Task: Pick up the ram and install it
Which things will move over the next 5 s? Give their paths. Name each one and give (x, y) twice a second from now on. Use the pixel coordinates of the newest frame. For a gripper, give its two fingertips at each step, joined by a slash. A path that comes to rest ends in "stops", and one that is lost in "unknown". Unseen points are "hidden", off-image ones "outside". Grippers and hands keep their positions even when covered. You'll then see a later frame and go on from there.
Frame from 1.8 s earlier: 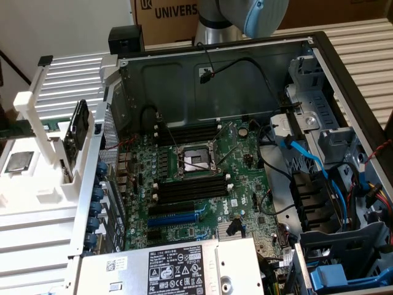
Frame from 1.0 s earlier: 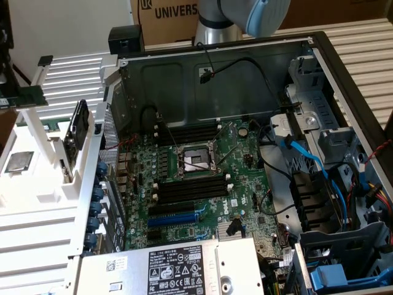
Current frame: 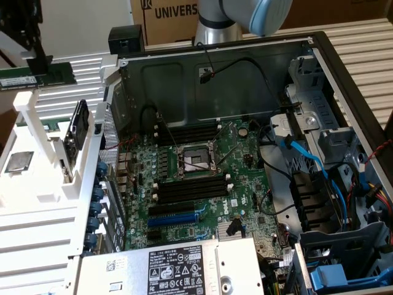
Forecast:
green RAM stick: (29, 77) (46, 73) (63, 69) (82, 67) (100, 64) (115, 62) (130, 60) (146, 62) (167, 66) (179, 72) (184, 78)
black robot gripper: (40, 75)/(41, 72) (56, 70)/(58, 67) (74, 67)/(75, 64) (93, 64)/(94, 61) (111, 62)/(112, 59) (127, 60)/(127, 56) (142, 58)/(143, 55) (158, 60)/(158, 57) (180, 64)/(180, 61) (192, 71)/(192, 67) (197, 76)/(197, 73)

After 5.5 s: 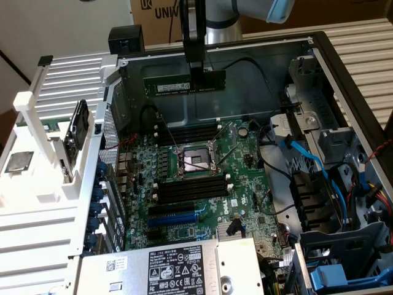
green RAM stick: (185, 83) (186, 93) (186, 101) (187, 107) (187, 112) (188, 118) (189, 124) (189, 127) (189, 127) (189, 128) (189, 131)
black robot gripper: (197, 82)/(197, 79) (198, 92)/(198, 89) (198, 100)/(198, 97) (199, 106)/(199, 103) (199, 111)/(199, 108) (199, 116)/(199, 113) (200, 123)/(200, 120) (200, 125)/(200, 122) (200, 125)/(200, 122) (200, 126)/(200, 123) (200, 130)/(200, 127)

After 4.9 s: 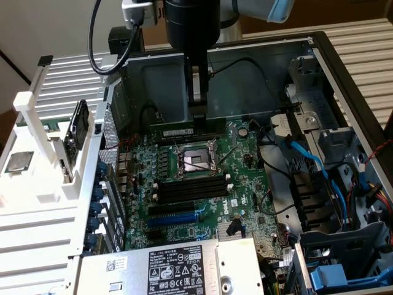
green RAM stick: (189, 129) (189, 141) (189, 147) (189, 149) (190, 155) (190, 161) (190, 164) (190, 166) (190, 167) stops
black robot gripper: (200, 128)/(200, 125) (200, 140)/(200, 137) (200, 146)/(200, 143) (200, 148)/(200, 145) (200, 154)/(200, 151) (201, 160)/(201, 157) (201, 163)/(201, 160) (202, 165)/(202, 161) (202, 166)/(202, 163) stops

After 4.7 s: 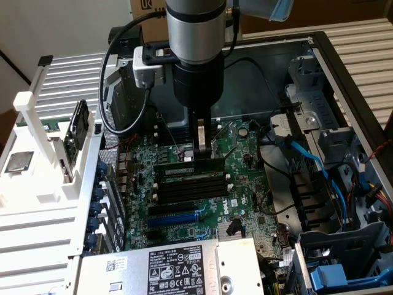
green RAM stick: (190, 168) (191, 171) (191, 172) (192, 173) (192, 175) (193, 177) stops
black robot gripper: (203, 167)/(203, 164) (203, 169)/(203, 166) (204, 171)/(204, 168) (204, 171)/(204, 168) (204, 174)/(204, 170) (204, 176)/(204, 172) stops

